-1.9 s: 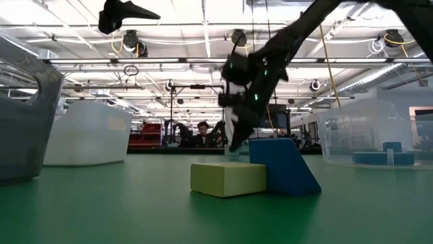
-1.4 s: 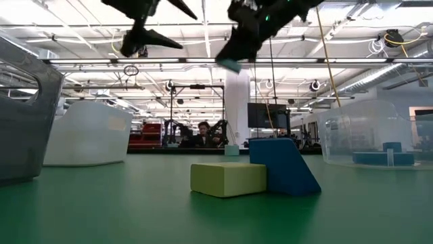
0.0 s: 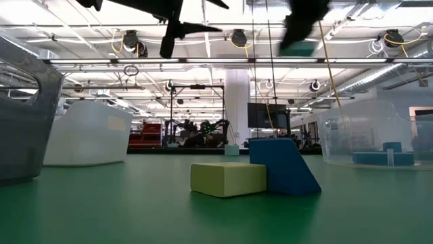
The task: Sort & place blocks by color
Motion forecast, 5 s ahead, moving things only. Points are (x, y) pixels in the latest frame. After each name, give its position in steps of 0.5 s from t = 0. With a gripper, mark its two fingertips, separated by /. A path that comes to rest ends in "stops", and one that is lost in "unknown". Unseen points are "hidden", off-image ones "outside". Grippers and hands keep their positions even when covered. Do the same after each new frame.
flat teal block: (298, 48) (410, 29) hidden hidden hidden hidden hidden hidden hidden hidden hidden
light green rectangular block: (228, 180) (228, 180) (228, 180) (228, 180) (228, 180) (228, 180) (228, 180) (228, 181) (229, 183) (237, 183) (252, 76)
blue wedge block: (281, 167) (281, 167) (281, 167) (281, 167) (281, 167) (281, 167) (281, 167) (282, 168) (284, 170) (290, 172) (298, 171)
robot's left gripper: (223, 27)/(228, 7) (196, 84)/(210, 66) (192, 59)/(193, 32) (193, 44)/(181, 2) (232, 49)/(226, 3) (241, 149)/(256, 135) (213, 166)/(216, 160) (230, 156)/(232, 155) (238, 191)/(233, 213) (245, 192)/(246, 203) (261, 99)/(268, 89)
robot's right gripper: (279, 43)/(278, 48) (423, 8)/(406, 23) outside outside outside outside outside outside outside outside outside

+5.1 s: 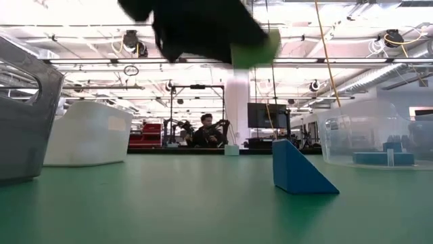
blue wedge block: (300, 170) (300, 170) (300, 170) (300, 170) (300, 170) (300, 170) (300, 170) (300, 170) (290, 171) (280, 169) hidden
robot's left gripper: (258, 67)/(265, 52) outside outside outside outside outside outside (25, 9)/outside (48, 12)/outside (66, 19)/outside (67, 20)/outside
robot's right gripper: outside outside outside/(402, 28) outside/(281, 28) (270, 5)/(265, 44) outside/(248, 43) outside/(264, 58) (309, 53)/(266, 96) (316, 138)/(273, 151) (293, 153)/(278, 156) (242, 46)/(237, 63)

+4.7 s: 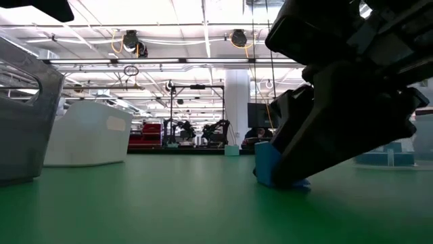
blue wedge block: (277, 167) hidden hidden (364, 79) (395, 113) (396, 151) stops
robot's left gripper: (68, 19)/outside (68, 20)/outside (131, 36)/(138, 12) (171, 62)/(186, 51) (177, 67)/(192, 59) (181, 72)/(195, 66) (182, 76)/(197, 71) (186, 76)/(201, 72) (186, 77)/(200, 74) stops
robot's right gripper: (285, 143)/(272, 148) outside/(236, 6) outside (355, 78)/(360, 81) (395, 112)/(404, 117) (372, 89)/(380, 103) (391, 60)/(397, 82) outside outside outside outside

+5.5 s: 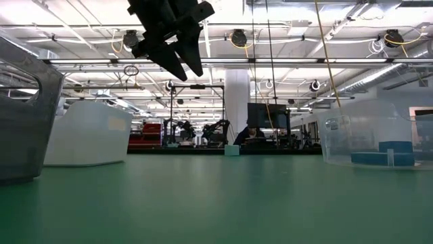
teal cube block: (231, 150) (231, 150) (231, 150) (231, 150) (231, 150) (231, 150) (231, 150) (229, 147) (225, 142) (221, 136) (216, 107)
robot's left gripper: (187, 80)/(201, 76) (187, 80)/(201, 76) (187, 80)/(201, 76) (188, 79)/(201, 76) (188, 84)/(201, 81) (183, 90)/(195, 89) (175, 87)/(187, 86) (170, 83)/(182, 83) (167, 82)/(179, 81) (166, 80)/(177, 79) (167, 77)/(177, 75)
robot's right gripper: outside outside outside outside/(355, 4) (273, 41)/(282, 52) (244, 96)/(258, 108) (232, 127)/(246, 135) (222, 145)/(237, 147) (225, 150)/(236, 152) (221, 153)/(228, 156) (208, 90)/(213, 95)

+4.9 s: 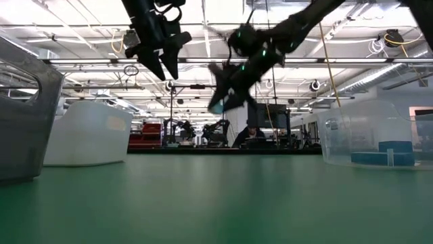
robot's left gripper: (165, 80)/(176, 79) (167, 54)/(177, 48) (179, 28)/(189, 15) outside outside outside outside outside outside outside (101, 7)/outside
robot's right gripper: (210, 112)/(216, 116) (237, 46)/(243, 54) outside outside outside outside outside outside outside (348, 16)/(337, 47) (340, 31)/(331, 59)

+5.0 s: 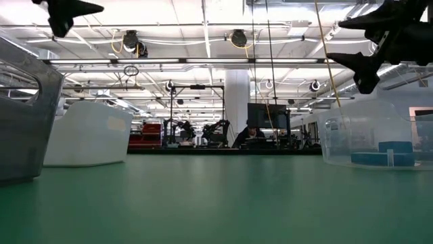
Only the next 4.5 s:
robot's left gripper: (103, 7)/outside (111, 25)/(104, 4) (114, 49)/(111, 32) (116, 63)/(115, 49) stops

